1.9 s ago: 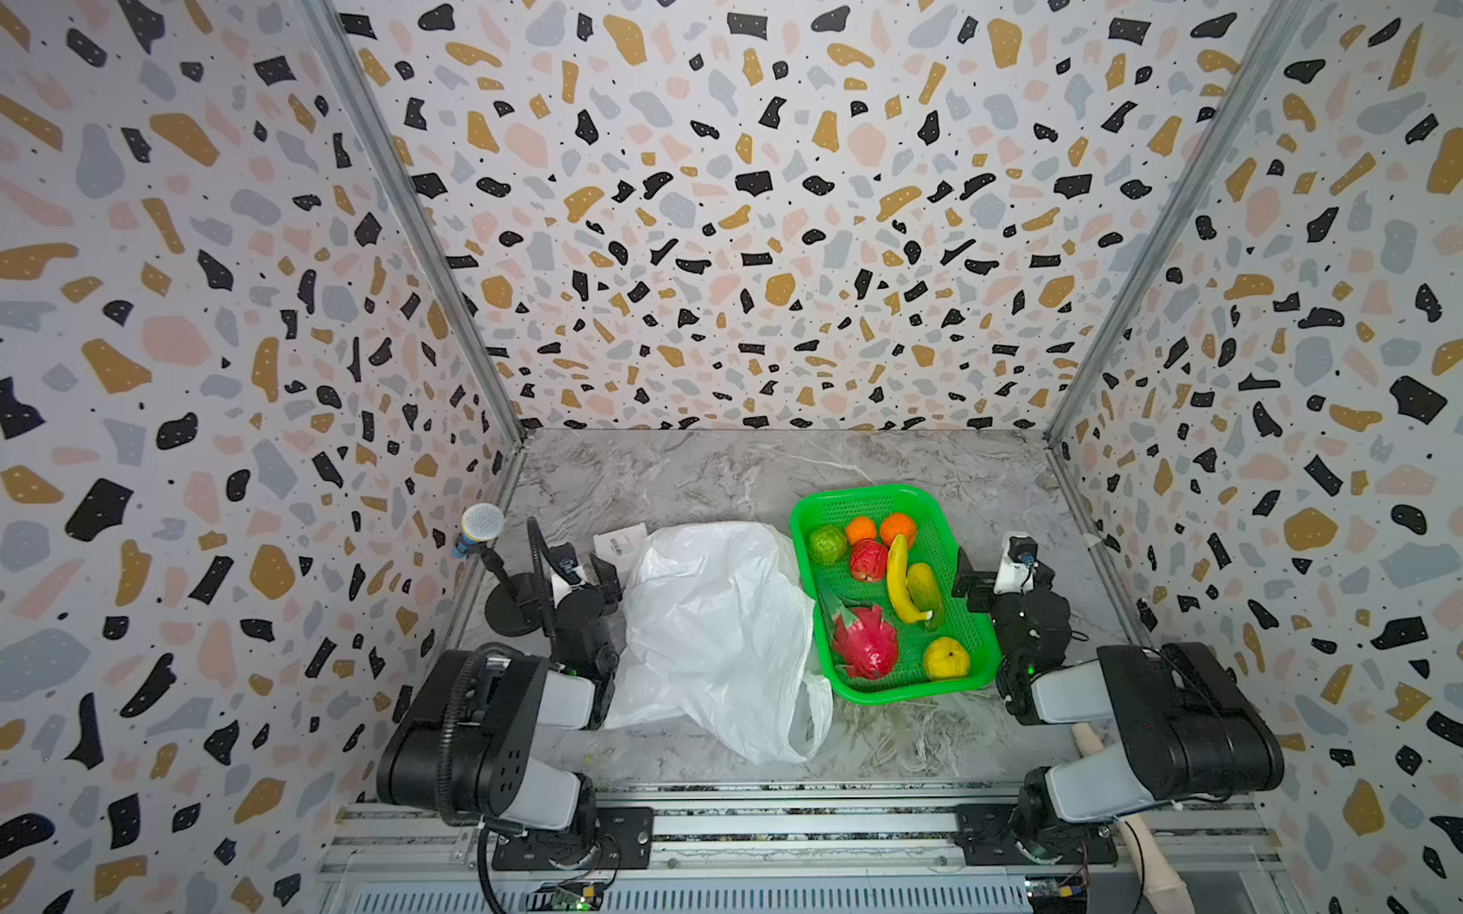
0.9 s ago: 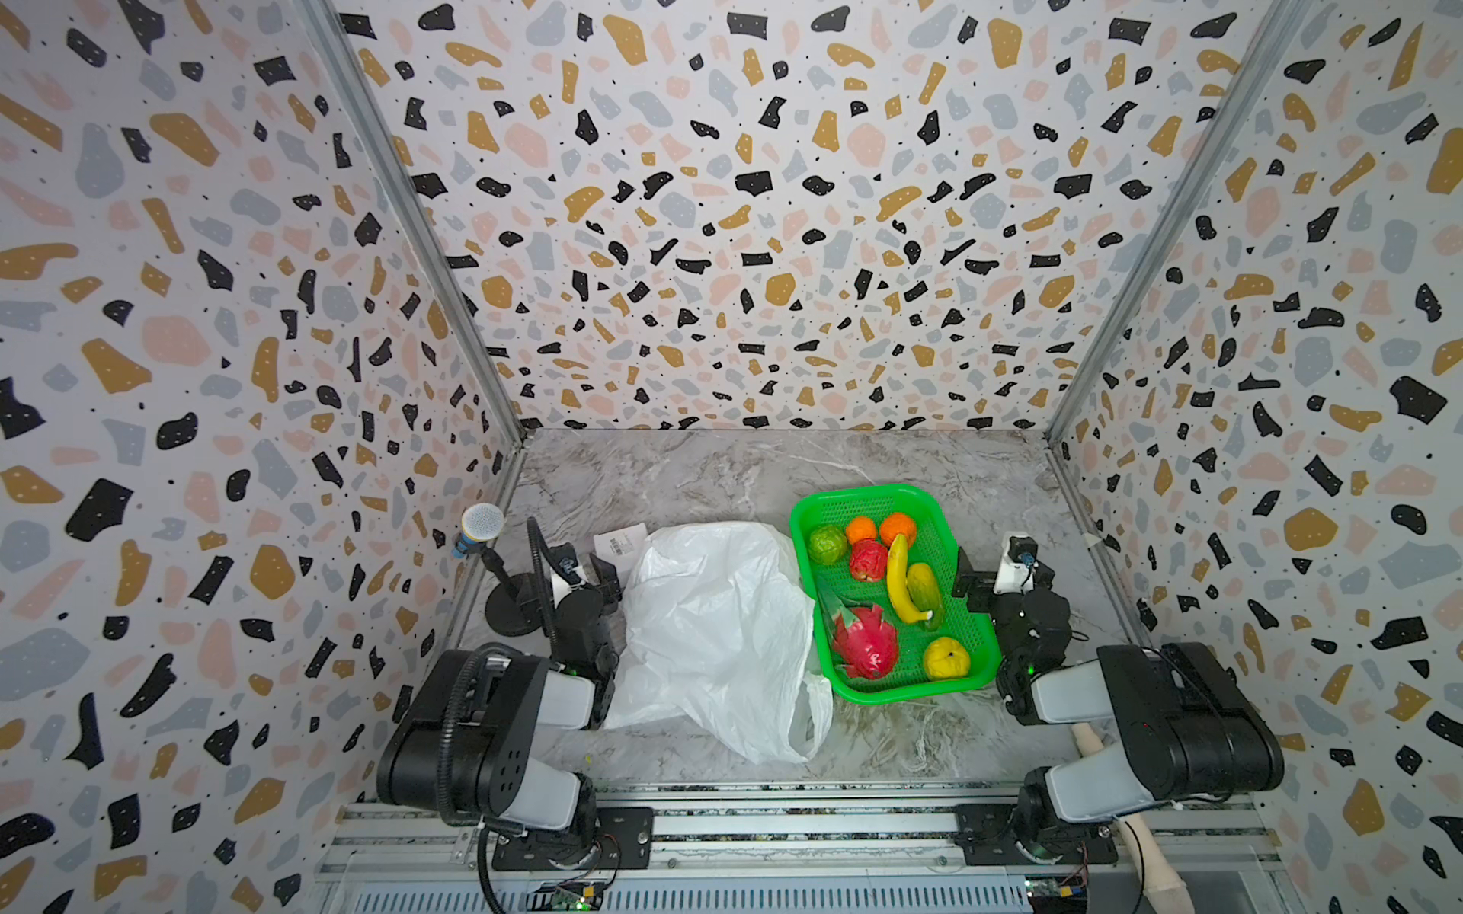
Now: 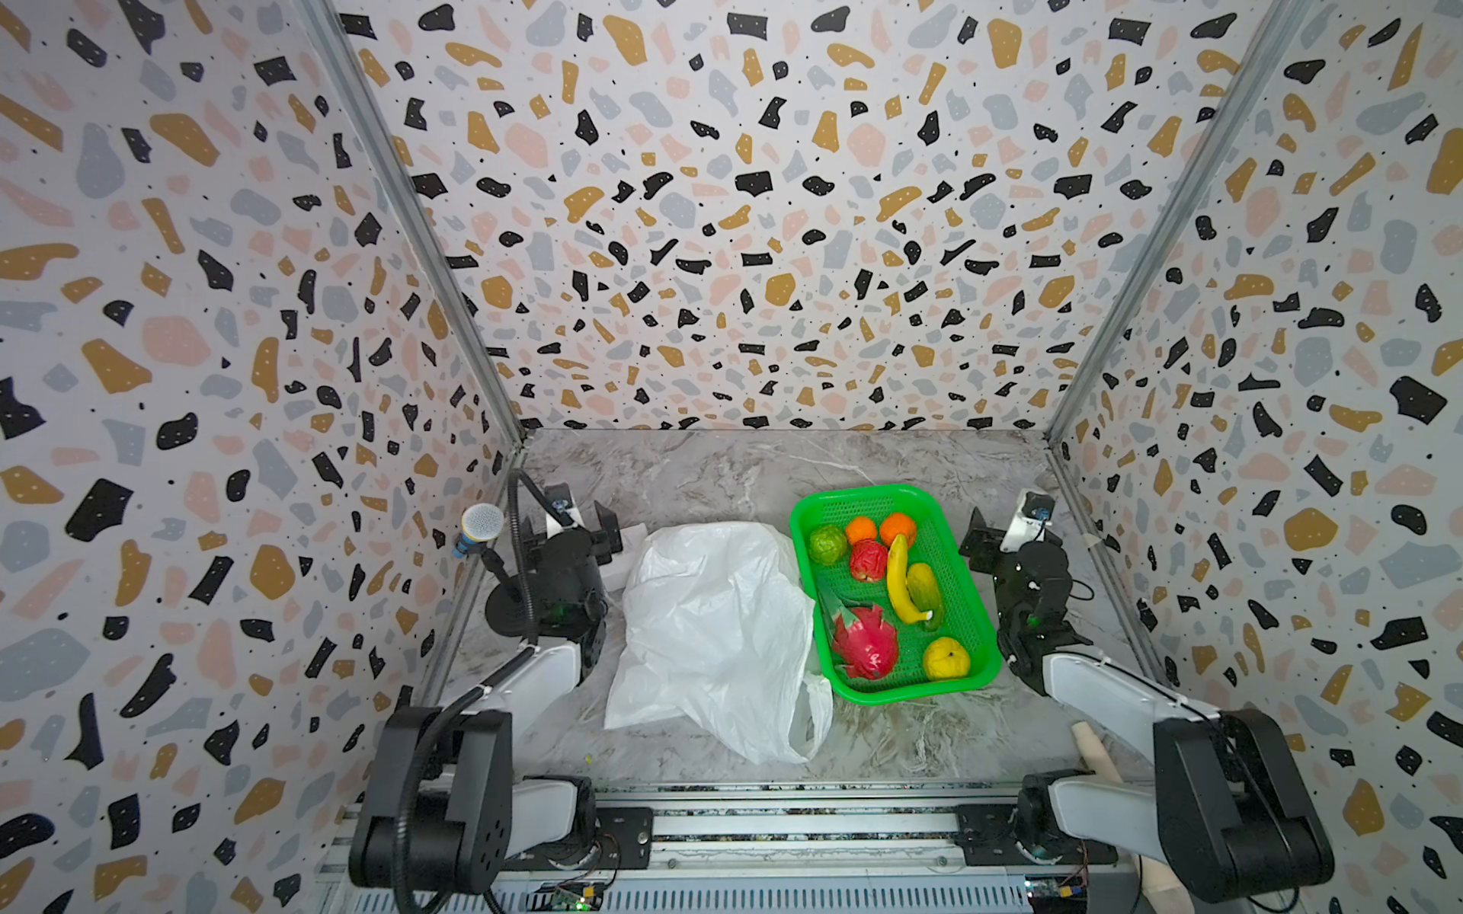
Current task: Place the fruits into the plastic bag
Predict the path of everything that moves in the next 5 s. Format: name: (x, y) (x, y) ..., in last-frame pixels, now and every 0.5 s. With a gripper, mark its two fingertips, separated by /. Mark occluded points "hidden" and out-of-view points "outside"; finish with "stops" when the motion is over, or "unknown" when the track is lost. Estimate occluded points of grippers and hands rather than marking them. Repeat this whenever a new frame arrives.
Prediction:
white plastic bag: (716, 633) (716, 633) (716, 633) (716, 633) (716, 633) (706, 617) (708, 589) stops
left gripper: (530, 516)/(603, 505) (674, 546)/(757, 558) (837, 606)/(878, 658) (841, 612)/(871, 665) (839, 633)/(860, 679) (821, 619)/(832, 633) (740, 575)/(752, 582) (705, 548)/(717, 554) (717, 557)/(728, 564) stops
right gripper: (974, 512)/(1052, 526) (910, 569)/(972, 555) (914, 571)/(976, 558) (914, 571)/(976, 558) (914, 571)/(976, 558) (914, 571)/(976, 558) (893, 558)/(952, 546) (862, 561)/(918, 549) (844, 605)/(895, 584) (840, 630)/(895, 608) (840, 627)/(896, 607)

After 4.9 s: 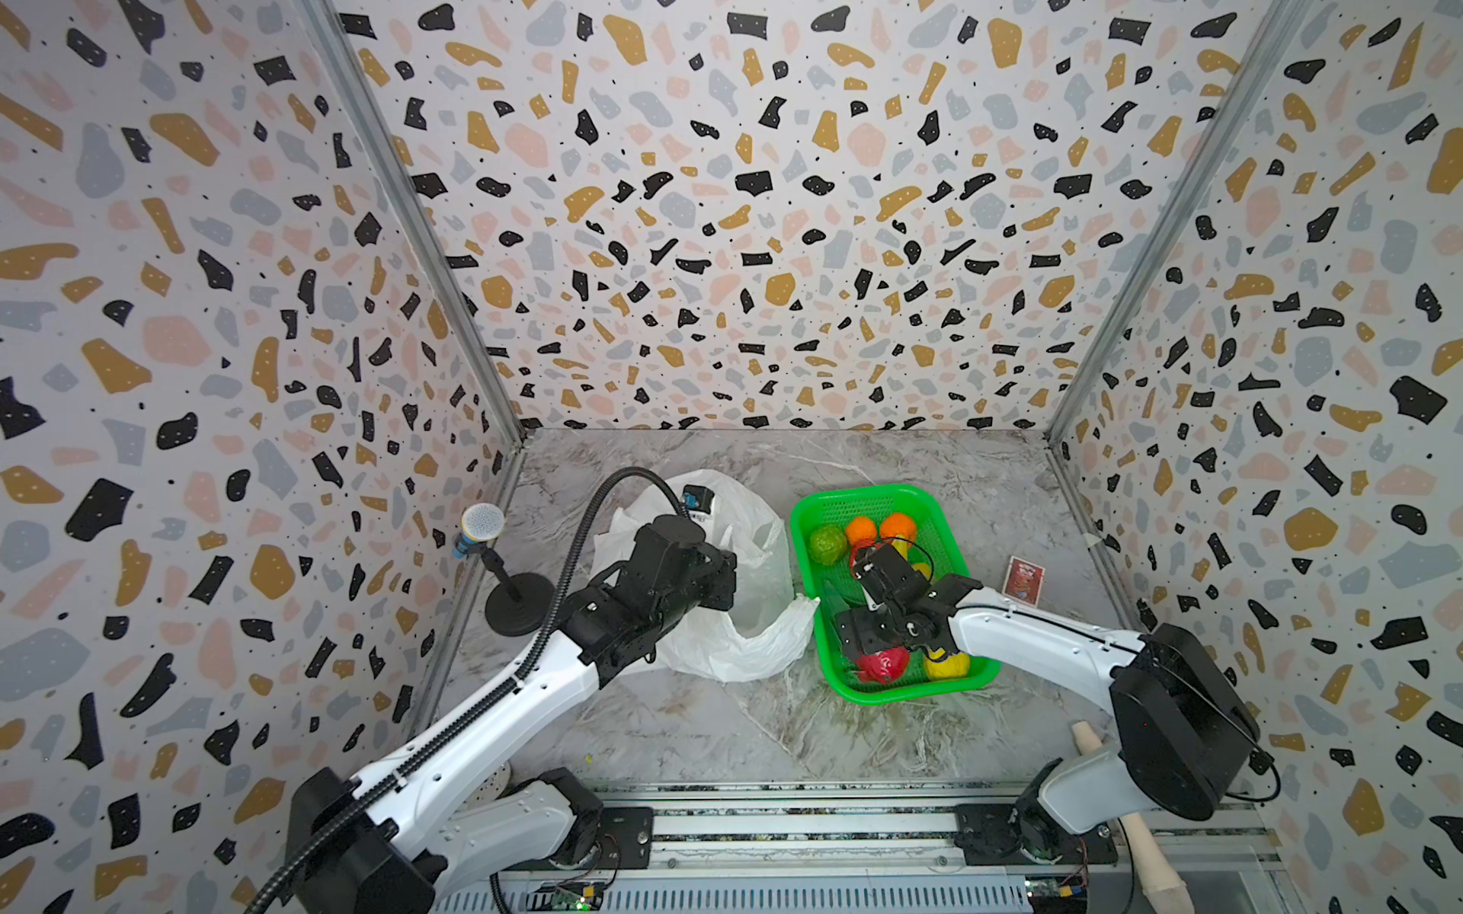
pink dragon fruit: (875, 644) (872, 639) (870, 641) (869, 644) (869, 641) (865, 634) (866, 618) (851, 579) (823, 567) (792, 612) (780, 620)
right gripper: (837, 631)/(894, 610) (849, 618)/(903, 597) (848, 619)/(902, 598) (843, 629)/(897, 607) (843, 642)/(893, 616) (842, 641)/(890, 613) (850, 631)/(897, 601) (839, 601)/(883, 569) (814, 597)/(855, 561) (789, 642)/(824, 599) (777, 645)/(810, 603)

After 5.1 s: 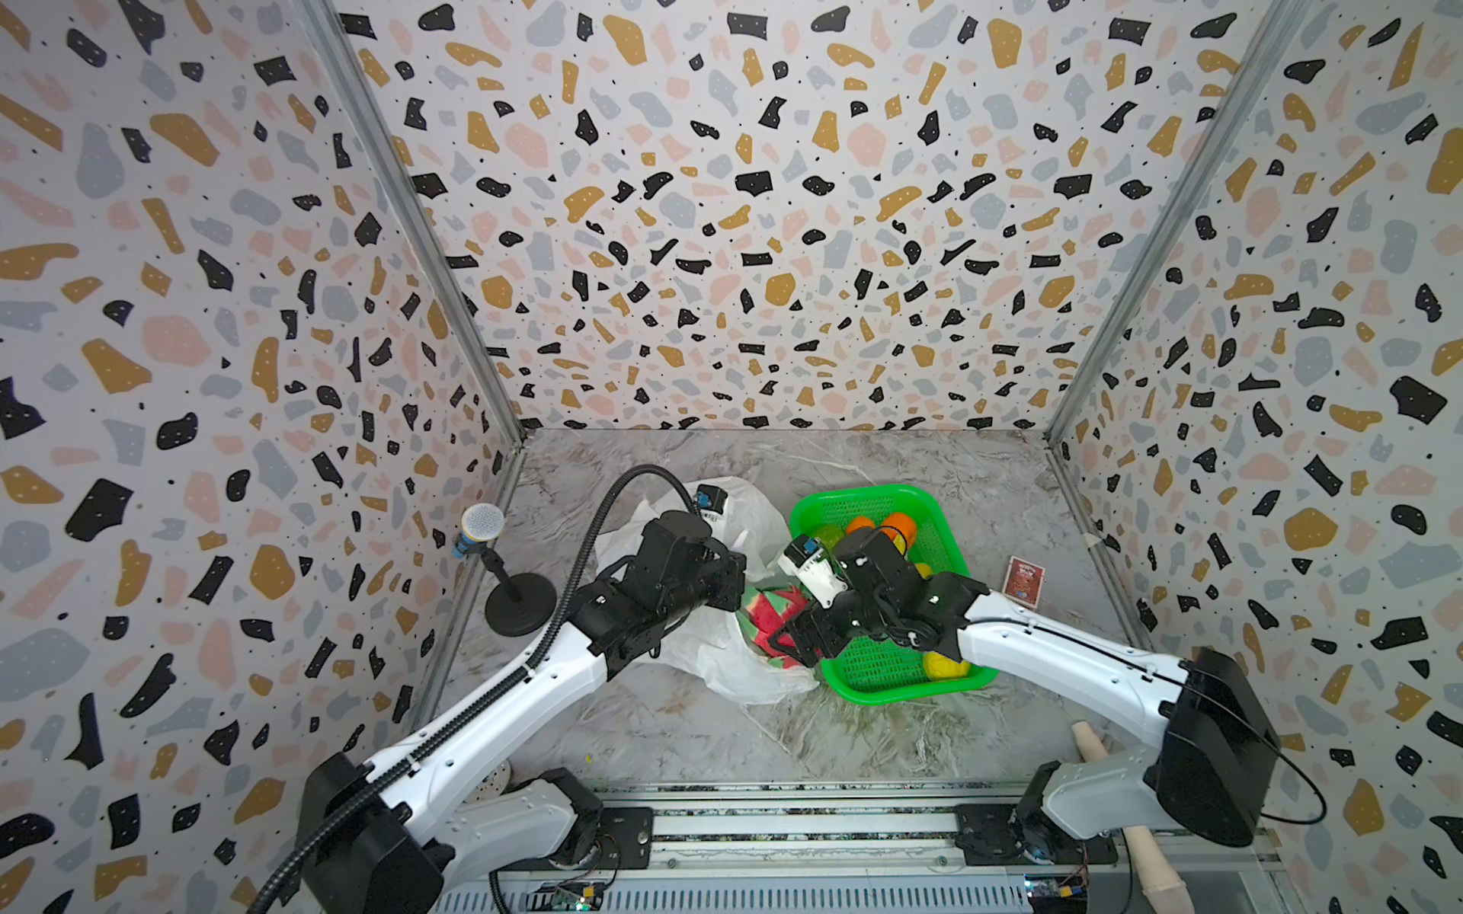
green plastic basket: (894, 592) (894, 592) (894, 592) (894, 592) (894, 592) (895, 592) (904, 591) (931, 588) (955, 585) (962, 583) (967, 583)
pink dragon fruit: (775, 622) (759, 594) (761, 620) (765, 632) (750, 600) (741, 590) (744, 603) (751, 603) stops
yellow banana: (901, 583) (901, 583) (901, 583) (901, 583) (901, 583) (902, 583) (910, 582) (933, 577) (952, 574) (960, 574) (965, 574)
yellow-green mango: (923, 594) hidden hidden (923, 594) hidden hidden hidden hidden (977, 573) stops
round yellow lemon: (944, 660) (944, 660) (944, 660) (944, 660) (944, 660) (945, 660) (958, 656) (992, 647) (1020, 640) hidden hidden
round green fruit: (827, 544) hidden hidden (827, 544) hidden hidden hidden hidden hidden hidden (887, 544)
small orange: (862, 530) (862, 530) (862, 530) (862, 530) (862, 530) (862, 530) (867, 530) (885, 527) (900, 526) stops
large orange: (898, 530) (898, 530) (898, 530) (898, 530) (898, 530) (899, 530) (904, 527) (921, 522) (936, 519) stops
right gripper: (773, 644)/(805, 603) (752, 610)/(779, 571) (757, 643)/(789, 599) (763, 652)/(792, 610) (748, 604)/(768, 568) (738, 592)/(759, 555) (744, 603)/(765, 567) (770, 613)/(786, 578) (791, 622)/(802, 589) (789, 626)/(799, 598) (794, 608)/(801, 593)

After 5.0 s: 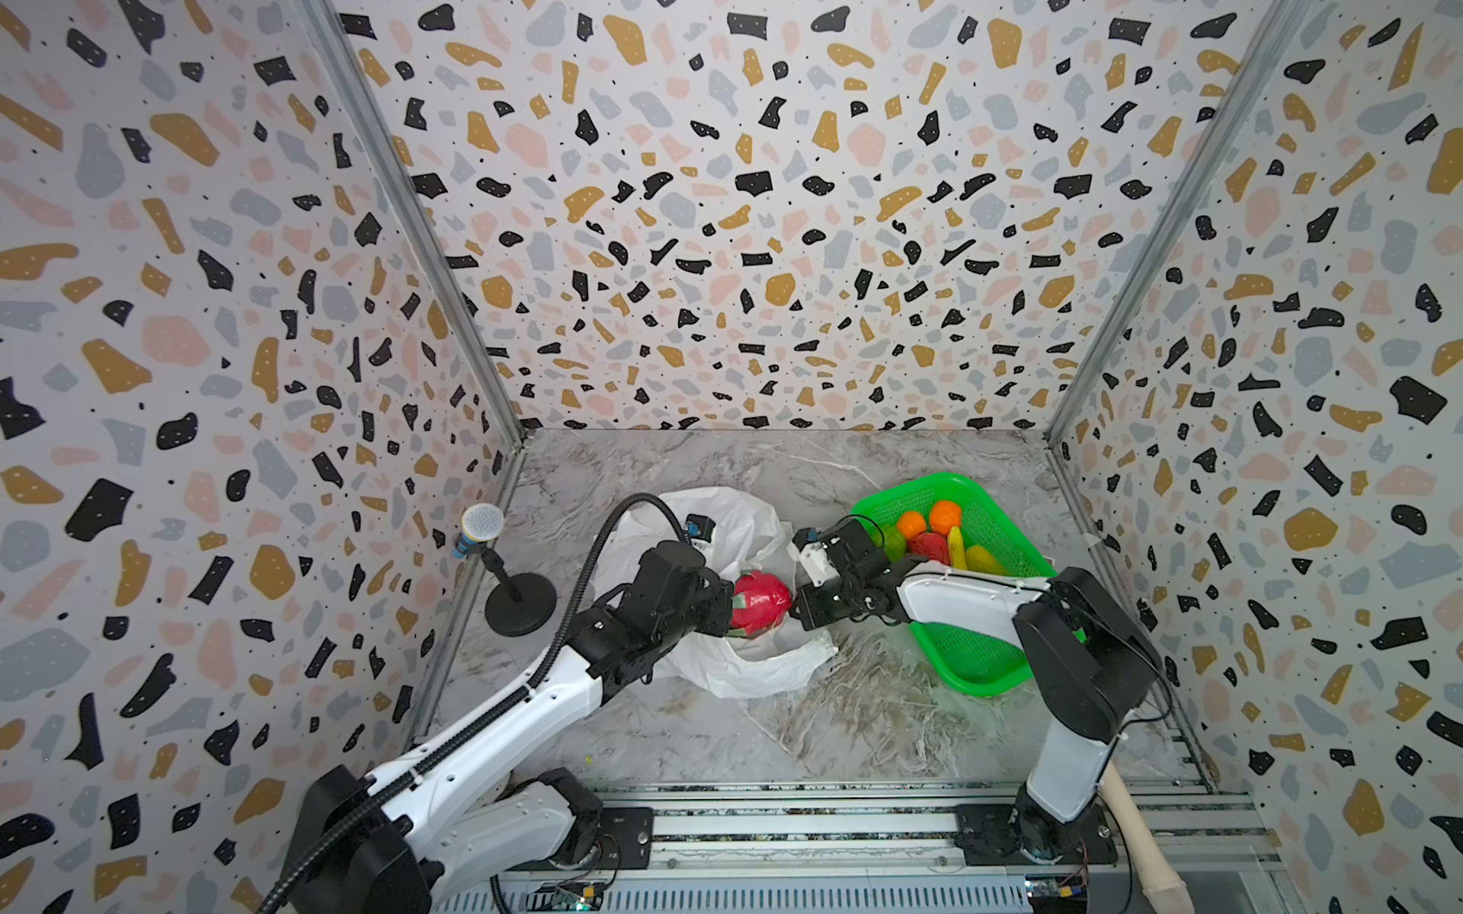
white plastic bag: (716, 596) (753, 580) (770, 580) (788, 580) (791, 585) (791, 585) (785, 606) stops
pink dragon fruit: (757, 603) (750, 574) (758, 568) (765, 562) (768, 569) (768, 569) stops
left gripper: (720, 592)/(731, 599) (709, 570)/(721, 577) (711, 560)/(723, 566) (713, 549)/(724, 556) (722, 557)/(733, 564) (724, 562)/(736, 569) stops
right gripper: (793, 615)/(800, 599) (818, 552)/(827, 545) (863, 577)/(873, 569) (909, 602)/(918, 593) (901, 575)/(925, 560) (837, 561)/(868, 545) (807, 651)/(833, 625) (844, 586)/(879, 569) (917, 562)/(953, 552) (946, 574)/(981, 562) (937, 599)/(971, 582)

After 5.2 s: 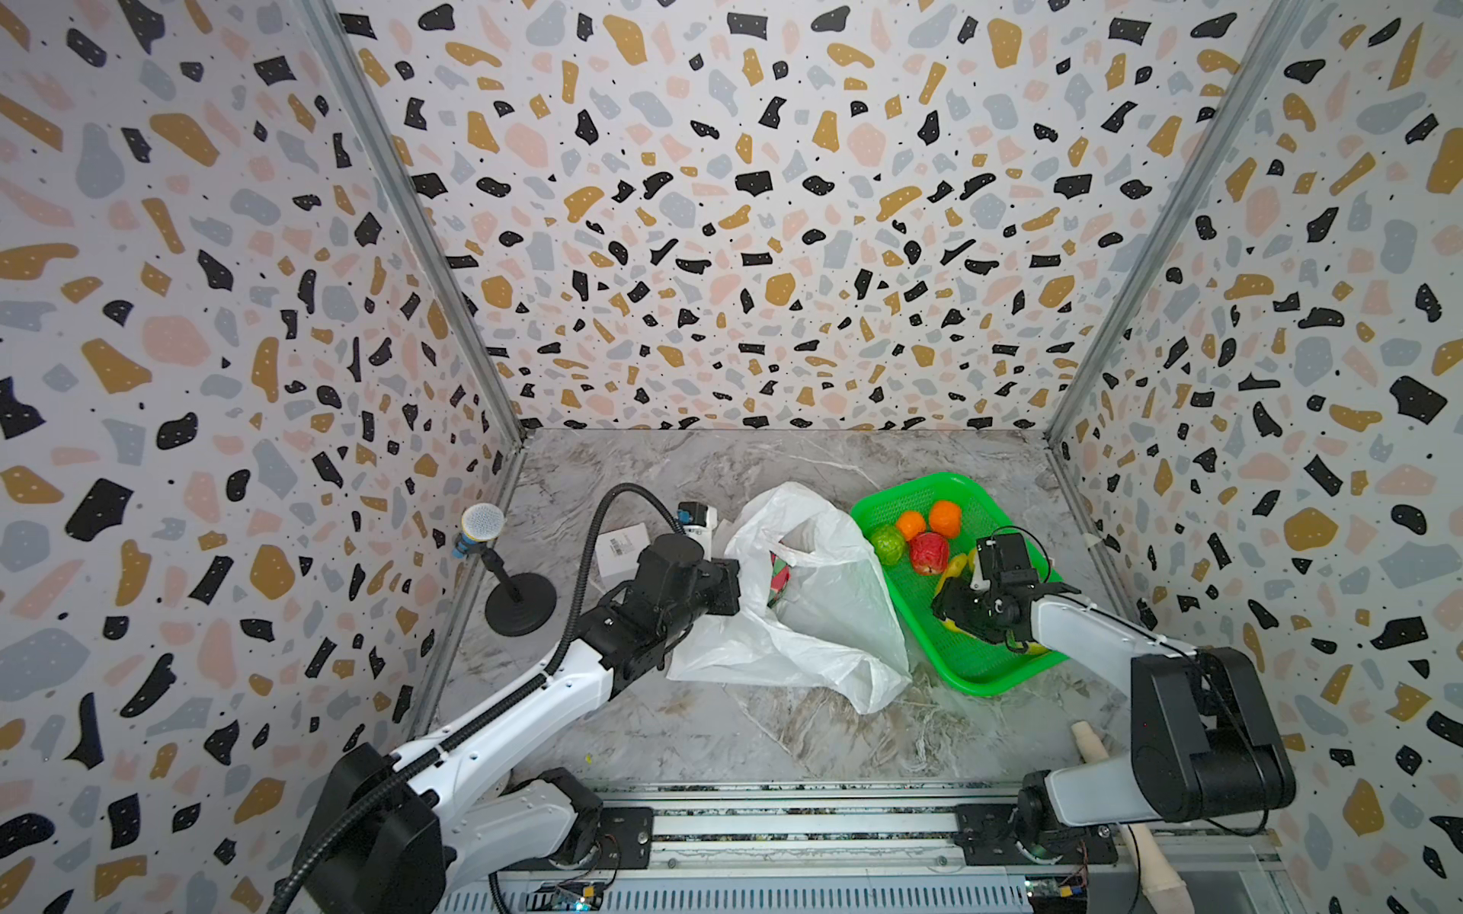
yellow banana: (951, 599) (951, 605) (956, 598) (892, 599) (794, 615) (795, 626) (809, 617) stops
right gripper: (933, 603)/(967, 585) (928, 606)/(957, 591) (932, 594)/(956, 584) (881, 613)/(901, 601) (799, 655)/(815, 639) (795, 654)/(812, 635) (809, 633)/(827, 612) (795, 606)/(825, 585) (865, 559)/(900, 546) (922, 542)/(960, 531) (919, 556)/(953, 542)

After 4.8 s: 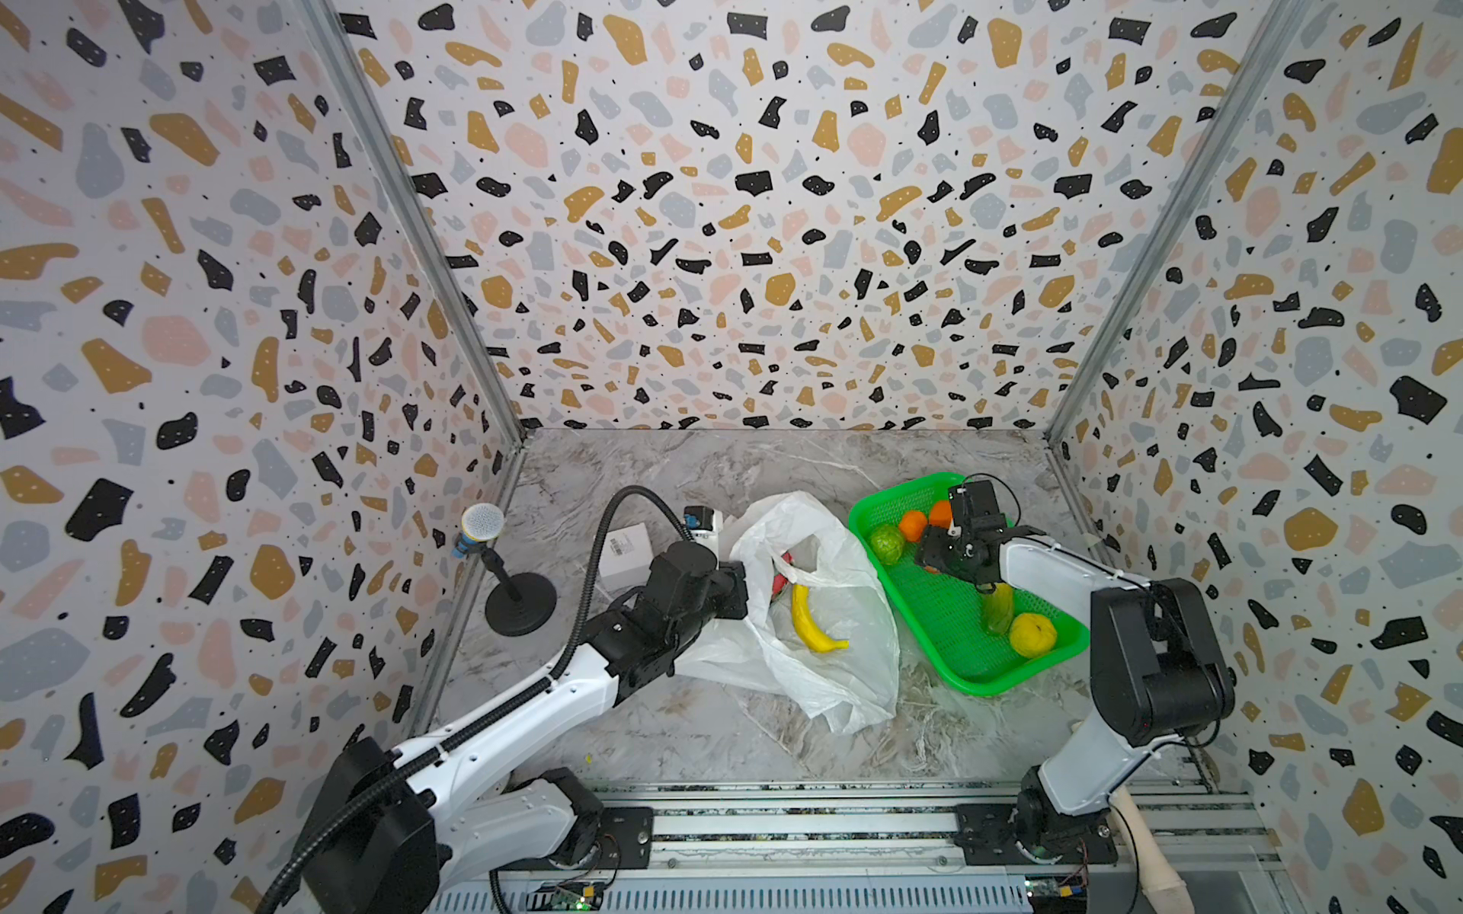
red apple: (930, 553) (935, 558) (878, 561) (810, 599) (778, 620) stops
yellow-green mango: (997, 601) (997, 601) hidden (997, 601) (997, 601) (997, 601) hidden (998, 604) (991, 597) (985, 590) (897, 563)
right gripper: (917, 551)/(953, 537) (921, 564)/(953, 548) (874, 583)/(904, 564) (805, 622)/(831, 597) (773, 641)/(799, 610) (791, 622)/(821, 593) (891, 553)/(932, 541) (973, 591)/(1011, 575) (968, 598)/(1005, 582) (962, 606)/(999, 590) (887, 598)/(922, 584)

